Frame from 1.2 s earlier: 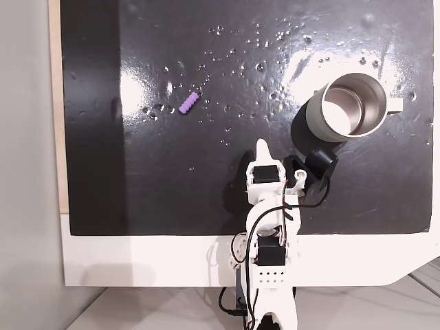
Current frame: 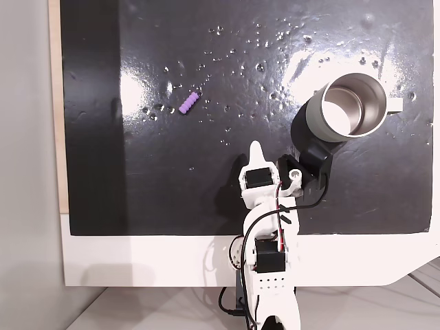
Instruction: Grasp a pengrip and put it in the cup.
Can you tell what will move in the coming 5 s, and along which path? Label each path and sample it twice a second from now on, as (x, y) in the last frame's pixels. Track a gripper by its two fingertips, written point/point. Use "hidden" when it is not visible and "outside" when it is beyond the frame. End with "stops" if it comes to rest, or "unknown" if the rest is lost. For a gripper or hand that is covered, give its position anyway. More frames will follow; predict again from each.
gripper: (263, 142)/(263, 142) (241, 137)/(241, 137) (230, 115)/(230, 115) (222, 95)/(222, 95) (220, 87)/(220, 87) (213, 91)/(208, 79) (195, 104)/(184, 89) (195, 109)/(194, 107) (205, 99)/(204, 99) (278, 97)/(278, 96) (378, 101)/(378, 101)

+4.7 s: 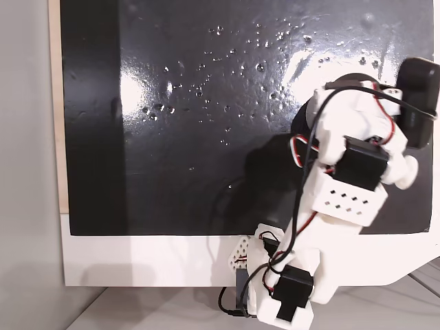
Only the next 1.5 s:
gripper: (328, 97)/(328, 96) (379, 103)/(380, 102) (379, 103)/(383, 80) unknown

